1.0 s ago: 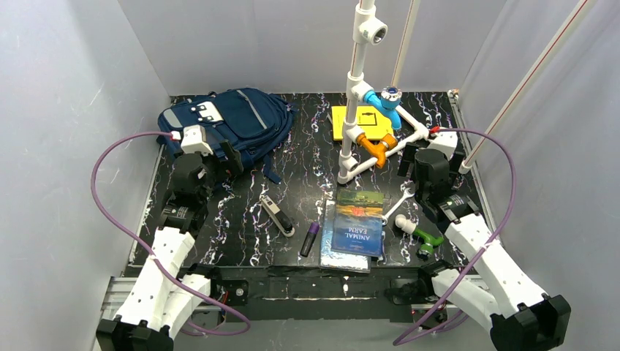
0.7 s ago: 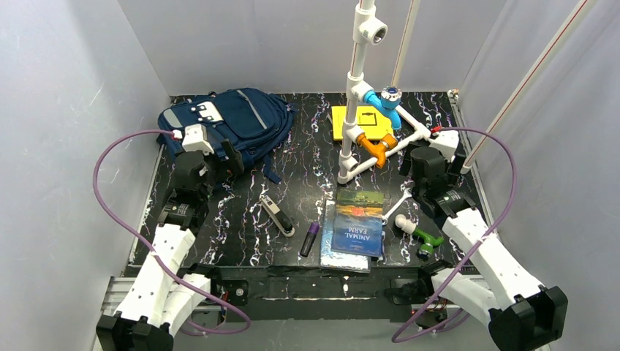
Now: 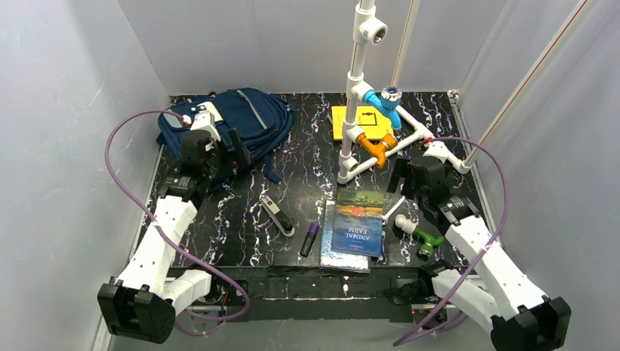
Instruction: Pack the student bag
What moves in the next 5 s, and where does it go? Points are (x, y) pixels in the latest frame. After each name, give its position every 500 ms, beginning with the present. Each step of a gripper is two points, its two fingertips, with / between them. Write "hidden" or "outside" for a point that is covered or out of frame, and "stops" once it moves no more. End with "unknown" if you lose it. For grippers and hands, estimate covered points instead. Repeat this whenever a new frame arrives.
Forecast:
navy blue backpack: (228, 131) (226, 132) (225, 133) (224, 136) (223, 138) (232, 152) (226, 166) (224, 171) (224, 173) (225, 174) (231, 178)
left gripper: (197, 133)/(233, 130) (229, 108)/(257, 106) (269, 102)/(284, 100) (282, 105)/(291, 105) (282, 108)/(289, 109) (254, 122)/(261, 123) (233, 145)/(240, 146) (230, 156)/(236, 157) (232, 161)/(239, 162) (235, 166)/(241, 167) (211, 131)/(236, 128)
right gripper: (396, 161)/(437, 169) (380, 198)/(403, 208) (373, 206)/(395, 215) (364, 215)/(385, 221) (350, 232)/(367, 238) (310, 214)/(322, 224) (287, 182)/(280, 166) (280, 176)/(268, 158) (274, 178)/(266, 166) (268, 180)/(263, 173) (275, 178)/(270, 171)

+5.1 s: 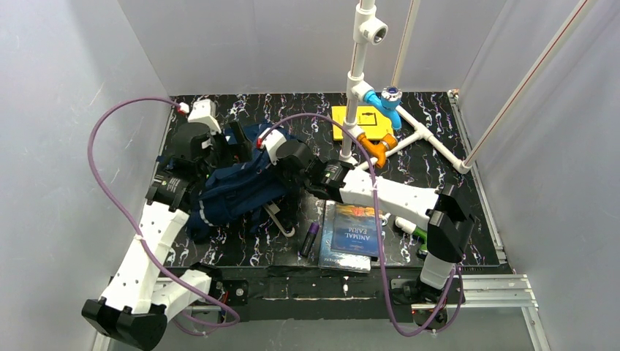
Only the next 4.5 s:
navy blue backpack: (232, 178) (246, 165) (246, 161) (245, 159) (244, 157) (243, 155) stops
left gripper: (207, 126)/(235, 122) (217, 150)/(237, 139) (229, 149)/(243, 139) (233, 150)/(244, 144) (238, 152)/(245, 149) (242, 154)/(246, 154) (245, 156)/(247, 157) stops

